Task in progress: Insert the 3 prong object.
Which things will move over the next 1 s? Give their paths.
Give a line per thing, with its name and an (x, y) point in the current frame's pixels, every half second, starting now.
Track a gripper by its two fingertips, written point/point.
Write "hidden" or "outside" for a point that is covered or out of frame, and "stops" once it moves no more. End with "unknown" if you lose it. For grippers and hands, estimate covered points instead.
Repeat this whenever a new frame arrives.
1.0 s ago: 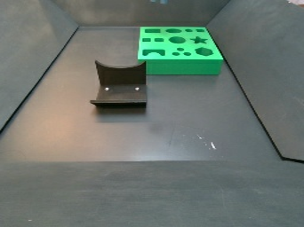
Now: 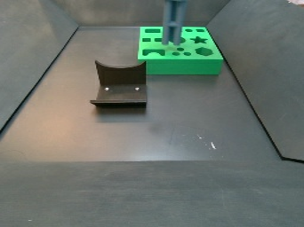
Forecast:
blue three-prong object: (174, 20) (182, 22) (186, 24)
robot gripper: outside (169, 4)/(197, 3) (173, 9)/(201, 8)

